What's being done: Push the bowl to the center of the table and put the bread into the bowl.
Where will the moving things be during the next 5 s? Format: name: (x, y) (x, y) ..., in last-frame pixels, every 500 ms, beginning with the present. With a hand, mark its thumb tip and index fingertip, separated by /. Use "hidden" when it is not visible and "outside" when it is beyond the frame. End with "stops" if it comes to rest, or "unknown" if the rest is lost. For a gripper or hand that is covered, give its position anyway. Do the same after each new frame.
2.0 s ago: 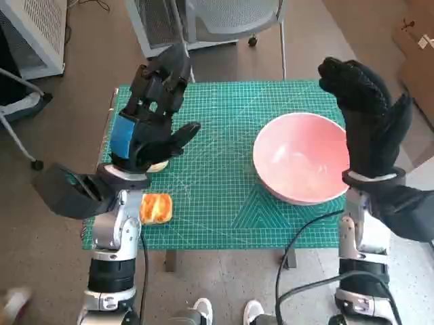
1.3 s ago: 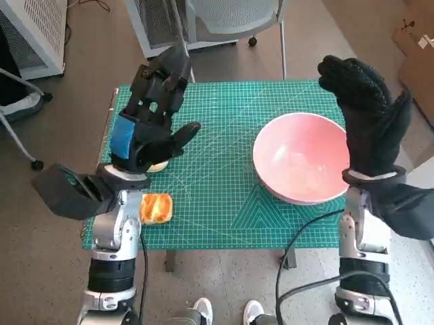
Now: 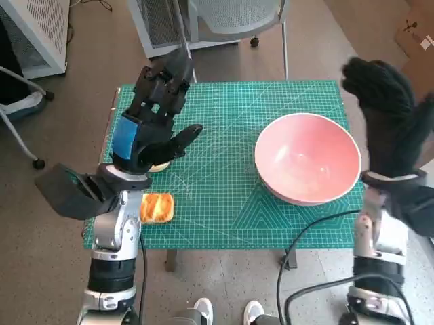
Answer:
pink bowl: (306, 158) (306, 158) (306, 158) (300, 160) (282, 163) (262, 165) (245, 163) (243, 163) stops
left robot hand: (201, 127)/(184, 50) (199, 127)/(182, 49) (201, 127)/(184, 49) (200, 126)/(183, 49) (199, 128)/(182, 52) (195, 132)/(178, 56) (191, 133)/(172, 58) (184, 131)/(164, 59) (176, 134)/(157, 63) (163, 155)/(154, 83) (150, 176)/(151, 103)
right robot hand: (432, 95)/(374, 62) (433, 112)/(409, 75) (433, 119)/(410, 95) (402, 124)/(369, 116) (361, 126)/(333, 124) (342, 117)/(312, 115) (329, 104)/(298, 102) (355, 89)/(320, 82) (380, 77)/(340, 63) (401, 80)/(354, 56) (422, 83)/(368, 48)

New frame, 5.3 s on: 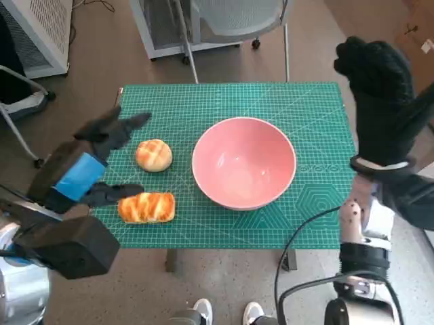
long striped bread loaf: (144, 208) (144, 208) (144, 208) (144, 208) (144, 206) (141, 200) (143, 201) (148, 185) (181, 155) (223, 141) (237, 147)
left robot hand: (142, 189)/(150, 115) (143, 210)/(159, 145) (141, 224)/(165, 170) (138, 227)/(165, 185) (138, 224)/(160, 188) (139, 217)/(158, 184) (142, 220)/(162, 185) (144, 206)/(173, 168) (174, 175)/(209, 137) (217, 160)/(249, 126) (230, 164)/(260, 133)
right robot hand: (433, 85)/(376, 43) (428, 80)/(367, 42) (425, 77)/(362, 42) (423, 78)/(361, 43) (422, 80)/(360, 45) (420, 82)/(358, 47) (419, 85)/(358, 48) (419, 86)/(359, 51) (418, 88)/(359, 52) (423, 90)/(364, 52) (431, 94)/(372, 56)

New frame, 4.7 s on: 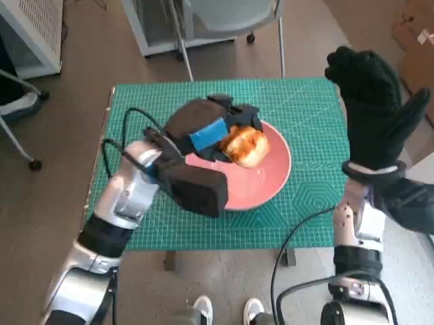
long striped bread loaf: (237, 142) (237, 151) (235, 160) (234, 169) (235, 175) (243, 169) stops
left robot hand: (232, 160)/(261, 129) (229, 166)/(259, 136) (213, 163)/(241, 123) (193, 160)/(219, 104) (165, 148)/(183, 81) (143, 158)/(154, 94) (143, 170)/(156, 114) (145, 171)/(161, 123) (148, 172)/(166, 133) (149, 170)/(166, 141) (149, 163)/(165, 141)
right robot hand: (427, 90)/(368, 52) (433, 97)/(375, 58) (433, 100)/(374, 60) (432, 101)/(372, 62) (431, 101)/(370, 62) (427, 100)/(367, 63) (427, 97)/(366, 62) (430, 97)/(369, 61) (433, 96)/(372, 60) (433, 97)/(375, 61) (433, 99)/(376, 63)

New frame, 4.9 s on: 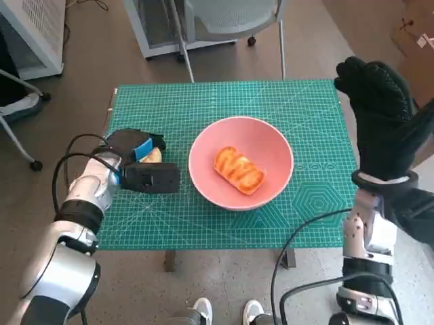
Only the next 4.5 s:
round bread bun: (146, 155) (150, 128) (182, 114) (241, 139) (243, 151) (247, 152) (255, 153) stops
left robot hand: (149, 168)/(164, 146) (149, 143)/(169, 120) (179, 133)/(203, 104) (234, 158)/(268, 134) (238, 169)/(268, 142) (239, 166)/(271, 121) (238, 157)/(257, 91) (217, 139)/(217, 52) (200, 129)/(187, 27) (195, 129)/(178, 24)
right robot hand: (433, 99)/(376, 63) (433, 99)/(373, 63) (431, 100)/(370, 63) (422, 103)/(363, 67) (431, 107)/(371, 69) (433, 105)/(376, 65) (433, 101)/(374, 61) (433, 86)/(374, 45) (433, 74)/(371, 34) (432, 69)/(367, 32)

